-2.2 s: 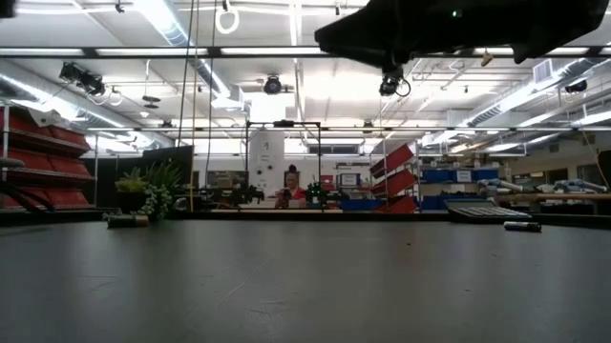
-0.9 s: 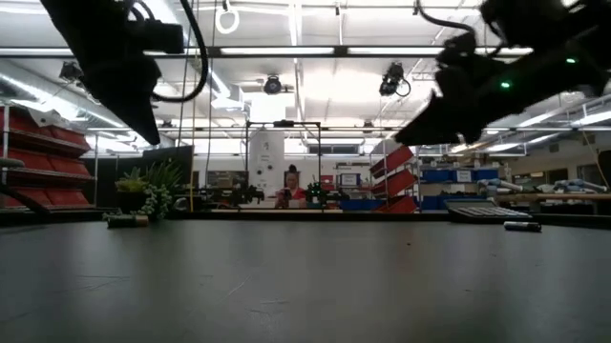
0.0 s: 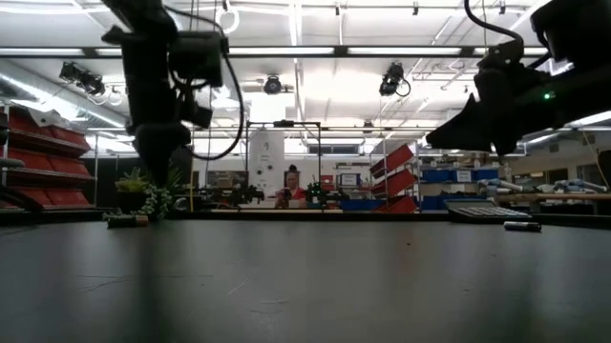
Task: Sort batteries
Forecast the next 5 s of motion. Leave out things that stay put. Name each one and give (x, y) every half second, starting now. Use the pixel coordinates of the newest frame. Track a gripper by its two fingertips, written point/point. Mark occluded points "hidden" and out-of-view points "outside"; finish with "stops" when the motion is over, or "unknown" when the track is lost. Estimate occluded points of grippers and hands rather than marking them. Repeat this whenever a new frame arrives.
black and copper battery: (127, 221) (127, 221) (127, 221) (129, 216) (133, 185) (108, 132) hidden hidden hidden hidden hidden
slim black and silver battery: (522, 227) (522, 227) (522, 227) (522, 227) (522, 227) (522, 227) (522, 227) (522, 227) (522, 227) (522, 227) (494, 187)
left gripper: (159, 188)/(163, 184) (145, 192)/(151, 189) (133, 213)/(140, 208) (126, 224)/(133, 218) (129, 191)/(137, 187) (101, 145)/(111, 138) outside outside outside outside outside
right gripper: (431, 146)/(426, 138) (433, 145)/(429, 136) (434, 138)/(430, 126) (434, 132)/(431, 118) (435, 132)/(431, 119) (437, 135)/(430, 124) (434, 151)/(429, 142) (449, 183)/(444, 176) (485, 204)/(480, 198) (522, 222)/(515, 216) (506, 195)/(500, 188)

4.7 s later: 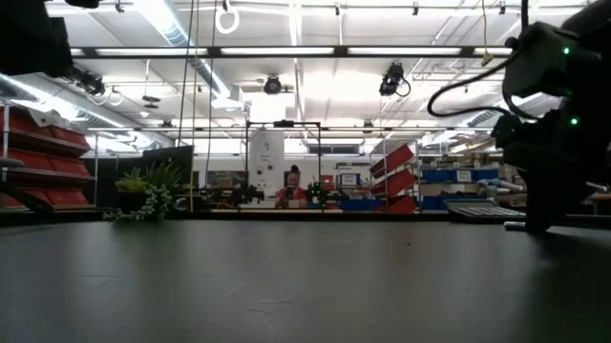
slim black and silver battery: (522, 227) (475, 160) (428, 93) (381, 34) (354, 16) hidden hidden hidden hidden hidden hidden
left gripper: outside outside outside (317, 32)/(317, 7) (345, 14)/(339, 0) (342, 10)/(340, 1) outside outside outside (123, 52)/(123, 48) (131, 62)/(131, 57)
right gripper: (536, 232)/(528, 227) (485, 170)/(481, 162) (435, 107)/(434, 97) (387, 51)/(387, 39) (351, 30)/(351, 18) (345, 48)/(348, 34) (361, 85)/(363, 70) (375, 82)/(373, 69) (429, 26)/(431, 11) (458, 39)/(462, 27) (461, 51)/(463, 46)

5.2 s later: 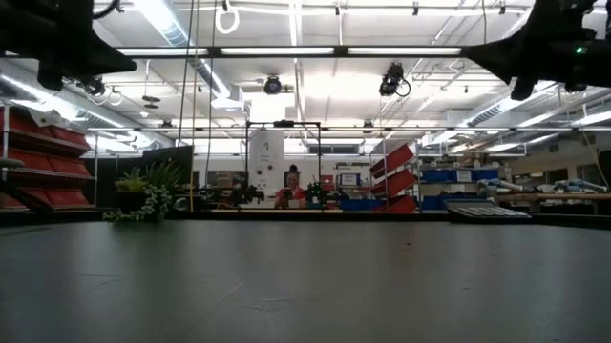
left gripper: (136, 68)/(136, 64) (140, 81)/(139, 77) (143, 93)/(142, 90) (145, 108)/(144, 104) (147, 122)/(146, 118) (149, 136)/(148, 132) (150, 116)/(149, 112) (151, 96)/(151, 92) stops
right gripper: (460, 53)/(461, 50) (464, 66)/(464, 62) (467, 78)/(467, 75) stops

